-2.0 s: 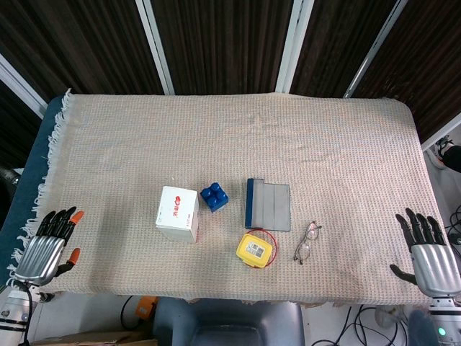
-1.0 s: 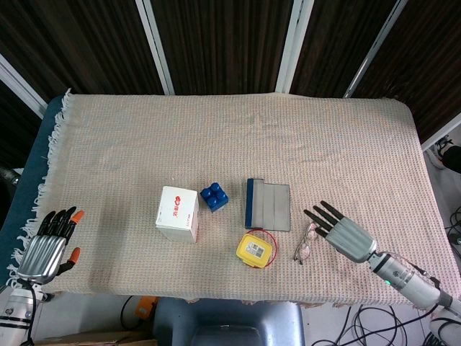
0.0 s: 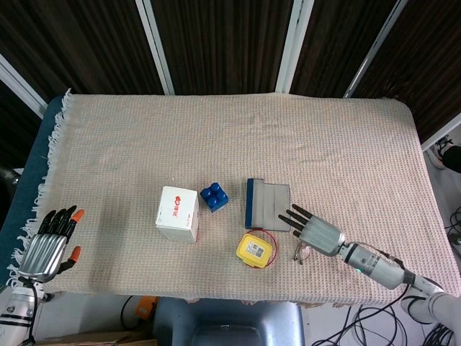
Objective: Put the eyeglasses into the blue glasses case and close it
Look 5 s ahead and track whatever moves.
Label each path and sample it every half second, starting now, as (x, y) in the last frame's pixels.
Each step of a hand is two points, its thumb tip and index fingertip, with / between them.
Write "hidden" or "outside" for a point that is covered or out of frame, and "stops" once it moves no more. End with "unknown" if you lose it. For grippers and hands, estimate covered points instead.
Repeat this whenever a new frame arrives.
thin-framed eyeglasses: (308, 242) (308, 242) (305, 223) (292, 199) (278, 202) (263, 206) (258, 206) stops
right robot hand: (305, 241)/(295, 234) (305, 241)/(295, 236) (304, 223)/(297, 218) (290, 200)/(282, 197) (276, 203)/(268, 200) (263, 205)/(254, 202) (256, 206)/(243, 201) (268, 204)/(256, 193) (301, 209)/(287, 197) (294, 215)/(280, 204) (290, 216)/(275, 206)

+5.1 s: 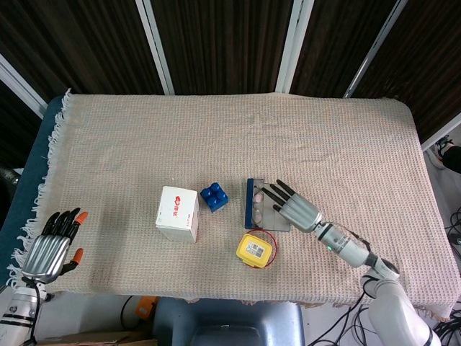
thin-framed eyeglasses: (258, 205) (251, 203) (249, 202) (252, 203) (268, 210) (289, 223) (292, 224) (290, 220) hidden hidden hidden
blue glasses case: (267, 205) (260, 203) (257, 201) (260, 202) (276, 211) (295, 227) (294, 227) (288, 219) (287, 214) stops
right robot hand: (289, 216)/(274, 207) (283, 214)/(269, 205) (277, 209)/(263, 200) (277, 211)/(263, 203) (289, 223)/(277, 217) (301, 244)/(291, 236) (297, 240)/(287, 231) (290, 227)/(281, 215) (286, 215)/(276, 202) (287, 206)/(274, 190) (300, 220)/(282, 196)

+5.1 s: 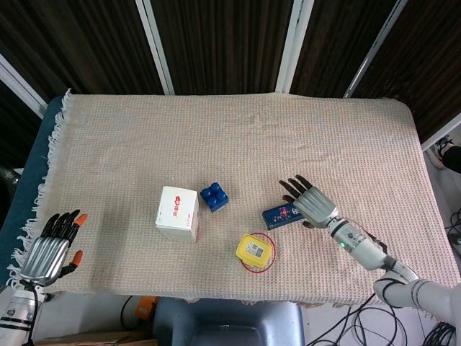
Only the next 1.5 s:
right robot hand: (303, 223)/(283, 197) (298, 224)/(280, 200) (298, 222)/(280, 197) (304, 223)/(280, 187)

